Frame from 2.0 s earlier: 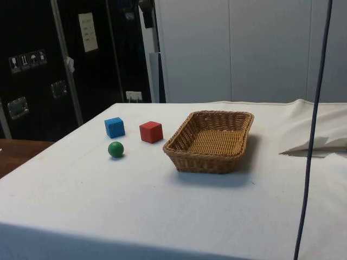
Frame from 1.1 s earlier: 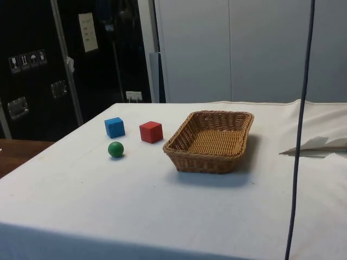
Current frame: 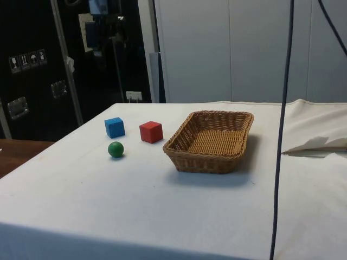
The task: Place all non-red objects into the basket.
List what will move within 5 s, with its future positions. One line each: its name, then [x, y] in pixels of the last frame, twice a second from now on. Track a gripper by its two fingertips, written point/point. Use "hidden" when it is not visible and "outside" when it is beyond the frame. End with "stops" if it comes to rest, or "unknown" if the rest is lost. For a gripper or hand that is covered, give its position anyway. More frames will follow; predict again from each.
black two-finger gripper: [101, 68]/[124, 61] [99, 78]/[123, 70] [99, 88]/[122, 80] [94, 98]/[119, 90] [94, 107]/[119, 98] [95, 114]/[120, 105] [93, 121]/[118, 112] [96, 121]/[120, 113] [98, 123]/[123, 115] [100, 125]/[125, 118] [101, 127]/[125, 120]

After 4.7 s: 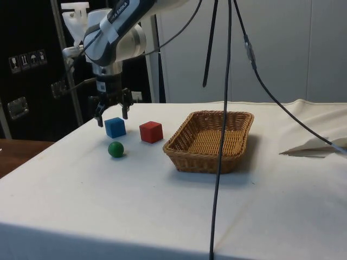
blue cube: [115, 128] [115, 128] [115, 128] [116, 125] [116, 112] [119, 98] [121, 84] [124, 75] [129, 67] [135, 63] [140, 63]
black two-finger gripper: [101, 126]/[125, 119] [101, 128]/[126, 120] [103, 129]/[124, 122] [106, 127]/[121, 119] [106, 115]/[121, 106] [109, 101]/[123, 93] [111, 87]/[125, 80] [114, 78]/[128, 71] [118, 71]/[133, 64] [124, 66]/[138, 59] [130, 64]/[143, 58]

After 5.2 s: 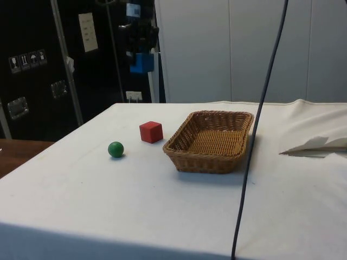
blue cube: [142, 63] [150, 70] [157, 74] [171, 71] [184, 71] [196, 71] [205, 78] [211, 91] [214, 105] [216, 119] [216, 127]
black two-finger gripper: [132, 65]/[145, 59] [141, 71]/[153, 66] [149, 76]/[159, 70] [163, 74]/[173, 68] [176, 74]/[185, 67] [189, 75]/[197, 68] [199, 82]/[206, 74] [205, 94]/[212, 86] [207, 109]/[214, 100] [209, 123]/[216, 113] [210, 131]/[217, 121]

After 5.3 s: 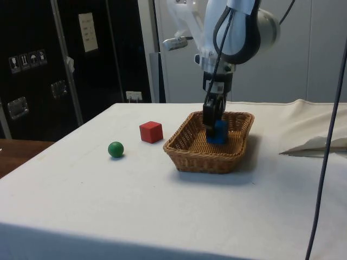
black two-finger gripper: [210, 136]/[217, 126] [209, 130]/[218, 120] [208, 123]/[217, 113] [201, 111]/[211, 102] [189, 104]/[199, 98] [177, 103]/[186, 96] [163, 103]/[173, 96] [147, 107]/[157, 100] [135, 114]/[145, 106] [125, 123]/[136, 113] [116, 132]/[127, 121]

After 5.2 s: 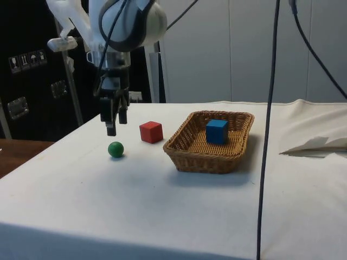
green ball: [116, 149] [116, 149] [116, 149] [116, 149] [116, 149] [116, 150] [115, 147] [117, 135] [124, 120] [133, 111] [148, 108]
black two-finger gripper: [112, 135]/[123, 123] [111, 140]/[122, 128] [109, 147]/[121, 134] [109, 154]/[121, 141] [109, 157]/[121, 143] [111, 158]/[120, 146] [112, 154]/[118, 145] [114, 143]/[120, 134] [120, 128]/[126, 119] [129, 119]/[135, 111] [145, 116]/[149, 108]

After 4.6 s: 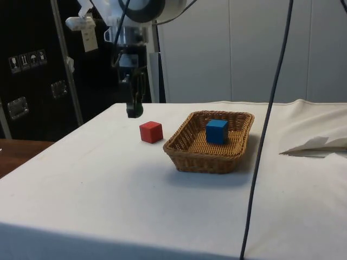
green ball: [135, 109] [151, 108] [167, 106] [183, 105] [191, 114] [199, 123] [200, 134] [200, 146] [197, 149] stops
black two-finger gripper: [131, 117]/[137, 109] [148, 115]/[153, 107] [165, 113]/[169, 106] [182, 112]/[185, 104] [190, 121]/[193, 112] [198, 131]/[200, 121] [201, 142]/[202, 131] [202, 153]/[203, 142] [200, 157]/[203, 141] [187, 136]/[192, 123] [177, 119]/[184, 109]

